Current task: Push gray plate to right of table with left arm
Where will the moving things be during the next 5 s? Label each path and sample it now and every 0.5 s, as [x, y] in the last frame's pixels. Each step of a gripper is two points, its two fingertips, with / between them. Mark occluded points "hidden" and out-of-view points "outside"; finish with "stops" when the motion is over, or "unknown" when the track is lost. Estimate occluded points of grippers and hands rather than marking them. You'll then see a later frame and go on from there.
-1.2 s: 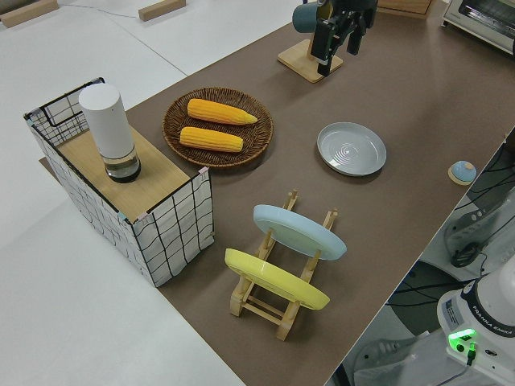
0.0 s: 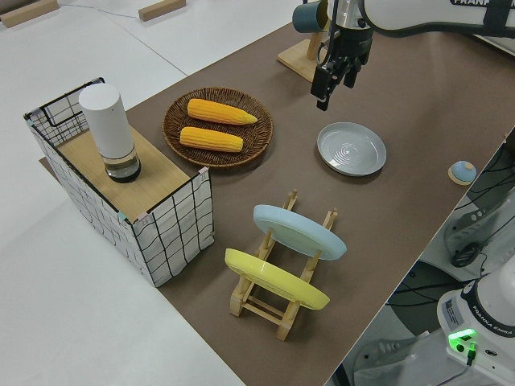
gray plate: [352, 149] [352, 149] [352, 149] [352, 148] [353, 148] [363, 139] [377, 128] [389, 115] [400, 102] [414, 92] [426, 84]
black robot gripper: [322, 109]/[348, 87] [325, 143]/[350, 120] [328, 172]/[351, 150] [332, 171]/[347, 157] [337, 171]/[342, 165] [349, 161]/[353, 157] [365, 148]/[368, 145] [377, 134]/[380, 131] [388, 120]/[391, 117] [404, 110]/[407, 107] [417, 102]/[421, 97]

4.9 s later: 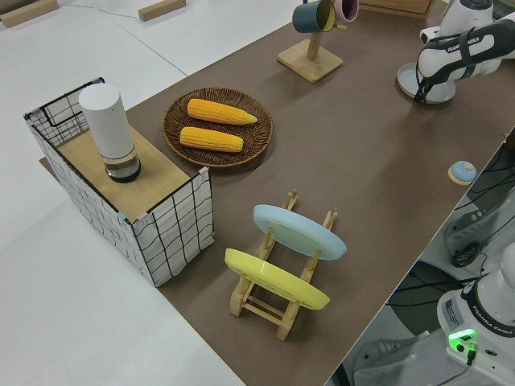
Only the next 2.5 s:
black robot gripper: [418, 101]/[421, 98] [410, 103]/[423, 92] [400, 105]/[422, 86] [366, 106]/[390, 87] [338, 106]/[366, 85] [323, 104]/[353, 84]

